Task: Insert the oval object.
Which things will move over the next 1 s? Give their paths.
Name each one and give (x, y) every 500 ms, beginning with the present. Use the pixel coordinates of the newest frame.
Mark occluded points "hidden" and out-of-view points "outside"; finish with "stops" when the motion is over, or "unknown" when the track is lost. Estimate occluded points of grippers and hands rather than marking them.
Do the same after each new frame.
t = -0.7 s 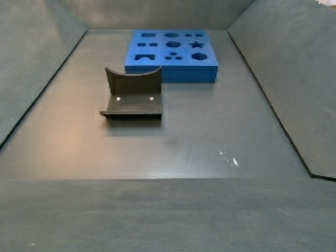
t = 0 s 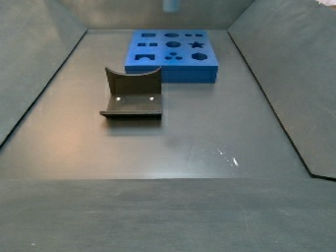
light blue oval peg: (171, 5) (169, 15) (171, 18)

